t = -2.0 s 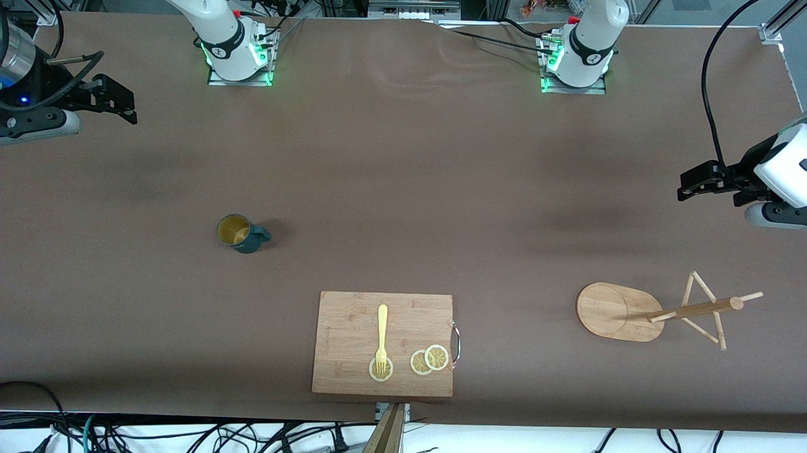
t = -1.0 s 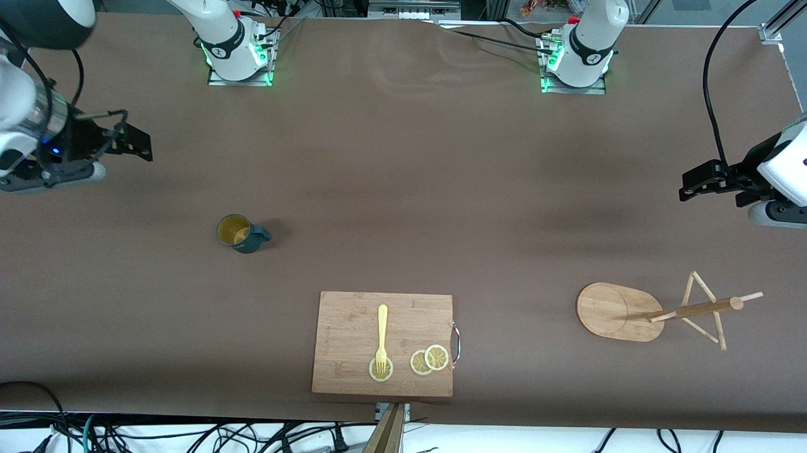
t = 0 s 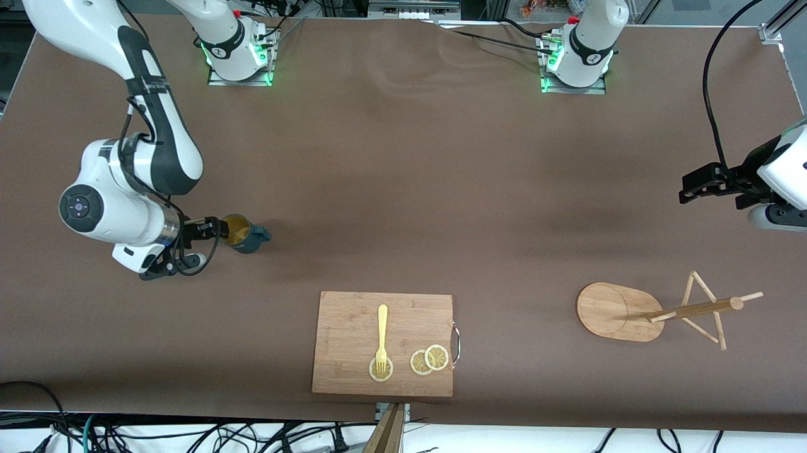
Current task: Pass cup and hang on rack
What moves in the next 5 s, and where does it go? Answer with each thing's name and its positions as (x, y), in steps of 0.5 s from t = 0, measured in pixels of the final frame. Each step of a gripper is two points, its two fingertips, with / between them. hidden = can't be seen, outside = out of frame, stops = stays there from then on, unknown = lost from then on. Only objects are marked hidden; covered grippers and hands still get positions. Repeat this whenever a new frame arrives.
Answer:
teal mug with yellow interior: (243, 234) (247, 238) (250, 241) (253, 241) (273, 237) (335, 227) (389, 205) (443, 183) (466, 173) stops
robot's left gripper: (682, 198)/(734, 203) (682, 198)/(734, 203) (683, 198)/(735, 203) (684, 198)/(735, 203) (684, 198)/(735, 203) (684, 198)/(736, 203) (690, 201)/(741, 205) (689, 199)/(741, 203) (673, 164)/(721, 181) (655, 130)/(681, 167) (607, 140)/(611, 180)
robot's right gripper: (189, 245)/(223, 235) (209, 249)/(229, 244) (226, 245)/(228, 245) (220, 245)/(238, 240) (241, 241)/(242, 241) (326, 230)/(327, 229) (423, 188)/(423, 187) (457, 180)/(458, 179) (458, 181)/(458, 178) (458, 175)/(460, 167) (419, 191)/(430, 168)

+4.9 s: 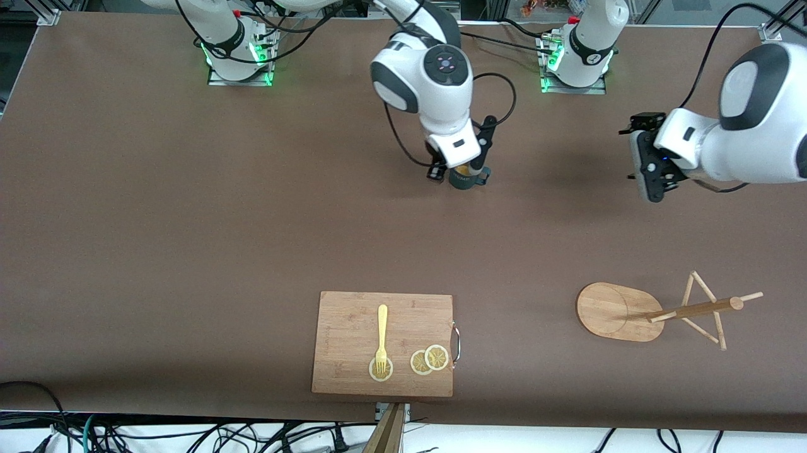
teal mug with yellow interior: (468, 170) (468, 170) (468, 170) (468, 170) (468, 170) (468, 170) (467, 169) (463, 167) (477, 168) (539, 185) (610, 206)
robot's left gripper: (622, 134)/(630, 174) (567, 154)/(567, 191) (535, 162)/(531, 196) (515, 173)/(509, 204) (495, 170)/(489, 199) (490, 162)/(483, 191) (480, 163)/(475, 185) (475, 171)/(473, 178) (484, 168)/(484, 176) (545, 175)/(544, 183) (620, 190)/(616, 197)
robot's right gripper: (438, 181)/(444, 163) (321, 236)/(349, 205) (208, 228)/(250, 204) (136, 158)/(187, 152) (74, 156)/(127, 154) (77, 157)/(130, 154) (74, 153)/(127, 151) (85, 148)/(138, 143) stops

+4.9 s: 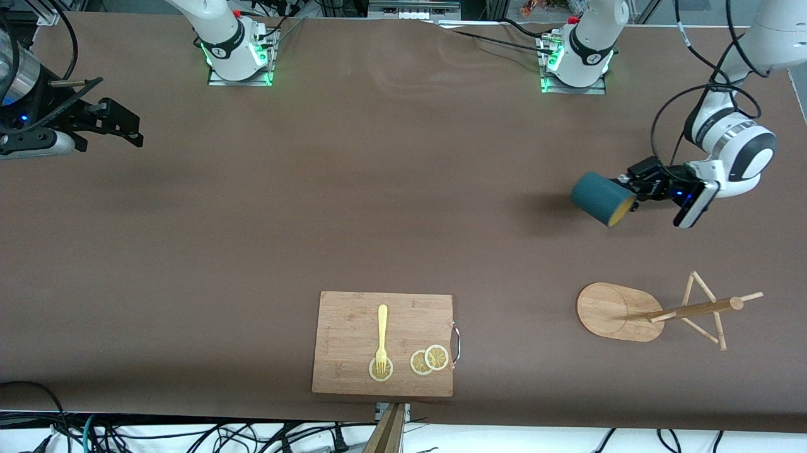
teal mug with yellow interior: (603, 199) (632, 227) (661, 244) (690, 261) (693, 269) (689, 274) (686, 280) stops
robot's left gripper: (604, 184)/(601, 191) (635, 208)/(628, 213) (669, 221)/(661, 224) (694, 239)/(685, 242) (693, 250)/(683, 253) (692, 254)/(672, 260) (697, 240)/(659, 251) (673, 181)/(651, 191) (671, 153)/(673, 170) (664, 162)/(697, 179) (706, 157)/(757, 175)
robot's right gripper: (88, 147)/(139, 143) (85, 147)/(137, 143) (85, 147)/(137, 143) (95, 153)/(145, 149) (98, 152)/(149, 148) (95, 152)/(145, 148) (91, 149)/(142, 145) (80, 149)/(133, 146) (92, 145)/(144, 141) (98, 144)/(150, 139) (104, 144)/(156, 139)

